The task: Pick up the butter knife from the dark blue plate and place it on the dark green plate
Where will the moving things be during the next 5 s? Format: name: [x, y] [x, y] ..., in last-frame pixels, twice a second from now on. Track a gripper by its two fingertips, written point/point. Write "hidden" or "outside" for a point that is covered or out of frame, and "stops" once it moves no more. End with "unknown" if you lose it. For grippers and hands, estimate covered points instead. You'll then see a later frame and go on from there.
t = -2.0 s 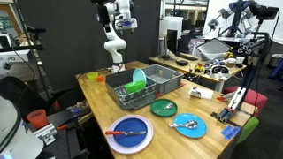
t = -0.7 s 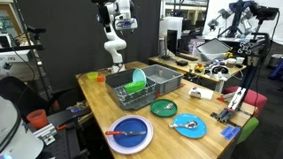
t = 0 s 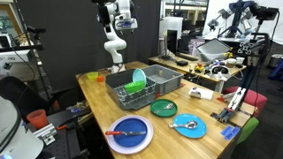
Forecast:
gripper: [110, 31]/[107, 27] [110, 33]/[107, 28] [114, 47]/[112, 41] [116, 58]/[116, 51] [116, 59]/[116, 52] [116, 83]/[117, 75] [115, 91]/[117, 82] [116, 93]/[118, 84] [119, 112]/[119, 103] [119, 125]/[117, 115] [119, 125]/[117, 115]

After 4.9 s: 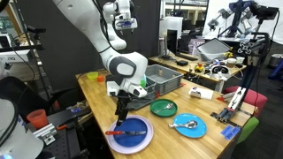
red-handled butter knife: [126, 133] [126, 133] [126, 133] [126, 133] [126, 133] [126, 131] [128, 127] [130, 122] [132, 113] [134, 102] [135, 98]
gripper: [119, 125]/[117, 115] [117, 125]/[116, 115] [116, 132]/[117, 121] [117, 135]/[117, 123] [118, 139]/[118, 127] [118, 137]/[118, 130] [118, 134]/[119, 131] [122, 129]/[122, 126] [127, 118]/[127, 116] [133, 106]/[132, 104] [133, 103]/[131, 102]

